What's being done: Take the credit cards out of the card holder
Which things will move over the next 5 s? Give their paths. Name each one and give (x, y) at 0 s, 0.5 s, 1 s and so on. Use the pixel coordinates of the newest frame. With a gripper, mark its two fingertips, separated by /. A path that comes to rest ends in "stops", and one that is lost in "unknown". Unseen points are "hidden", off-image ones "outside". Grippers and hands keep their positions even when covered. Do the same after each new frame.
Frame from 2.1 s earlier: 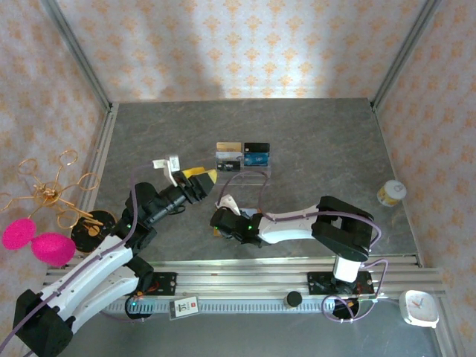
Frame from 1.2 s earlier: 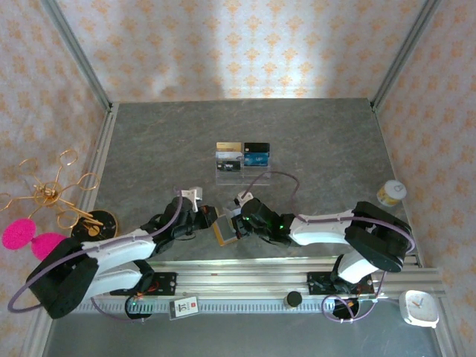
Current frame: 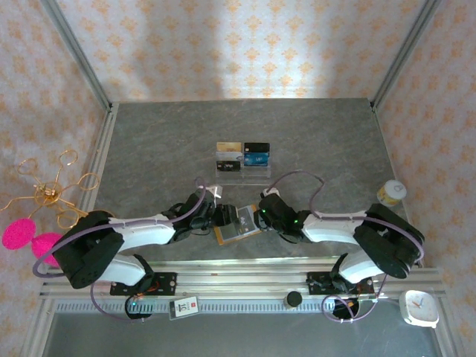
orange card holder: (237, 225) (236, 224) (235, 224) (234, 224) (232, 224) (232, 224) (232, 224) (232, 224) (231, 223) stops
robot's left gripper: (229, 213)/(237, 212) (230, 215)/(237, 214) (232, 199)/(240, 199) (235, 214)/(243, 215) (231, 216)/(238, 216) (220, 217)/(228, 216) (235, 212)/(241, 211) (231, 215)/(238, 215) (228, 210)/(236, 210) (227, 215)/(235, 215) (227, 218)/(233, 217)
robot's right gripper: (257, 215)/(263, 214) (259, 217)/(262, 217) (256, 223)/(261, 222) (253, 220)/(256, 220) (253, 220)/(255, 219) (253, 219)/(255, 219) (253, 219)/(255, 219) (253, 219)/(254, 218) (253, 215)/(255, 215) (249, 222)/(249, 222) (249, 222)/(249, 222)

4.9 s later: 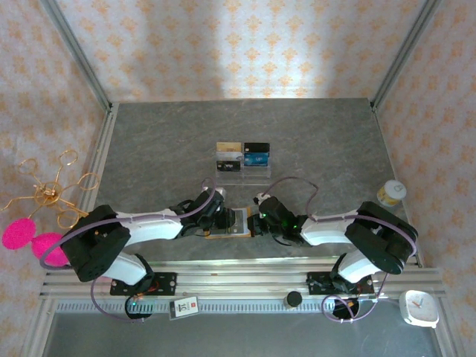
robot's left gripper: (226, 218)/(233, 218) (229, 218)/(235, 218) (226, 220)/(226, 220) (220, 216)/(223, 215) (219, 213)/(226, 213) (211, 212)/(218, 212) (225, 211)/(233, 211) (228, 223)/(234, 222) (231, 224)/(237, 222) (230, 223)/(236, 222) (230, 223)/(231, 223)

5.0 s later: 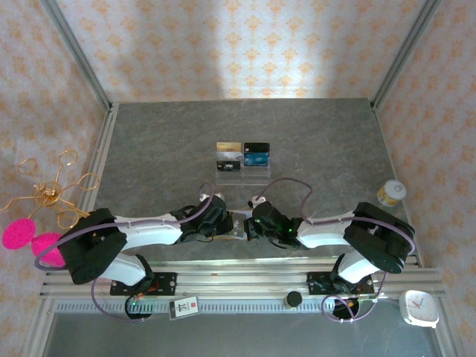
robot's left gripper: (230, 223)/(231, 223) (228, 223)/(228, 223) (229, 225)/(229, 225) (233, 227)/(233, 227) (233, 228)/(233, 228) (228, 227)/(228, 227) (228, 228)/(228, 228) (229, 227)/(229, 227) (229, 227)/(233, 226) (224, 224)/(230, 223) (210, 222)/(217, 220)
robot's right gripper: (245, 223)/(246, 223) (246, 223)/(246, 223) (246, 224)/(254, 221) (245, 223)/(253, 220) (248, 220)/(252, 219) (248, 220)/(254, 219) (247, 222)/(257, 219) (248, 222)/(255, 220) (247, 220)/(250, 219) (246, 222)/(251, 220) (236, 216)/(240, 214)

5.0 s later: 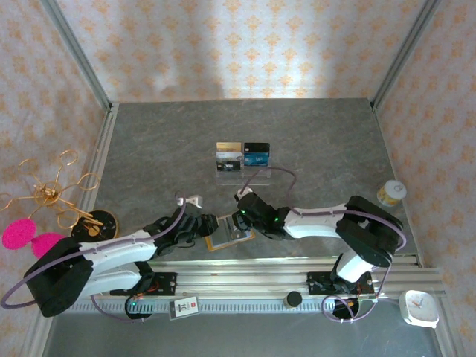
robot's left gripper: (210, 222)/(216, 220) (215, 210)/(219, 209) (225, 210)/(234, 209) (231, 227)/(235, 227) (228, 229)/(232, 229) stops
robot's right gripper: (236, 216)/(240, 215) (246, 223)/(251, 222) (246, 223)/(253, 221) (247, 226)/(251, 225) stops

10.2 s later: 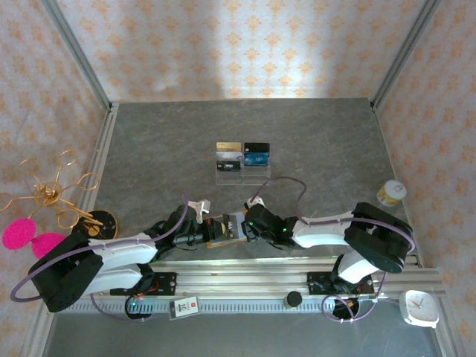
robot's right gripper: (245, 225)/(248, 224) (241, 225)/(243, 224) (240, 225)/(243, 224) (241, 225)/(243, 224) (243, 225)/(245, 224) (242, 225)/(252, 221) (239, 226)/(245, 223) (236, 223)/(238, 222) (234, 223)/(235, 222) stops

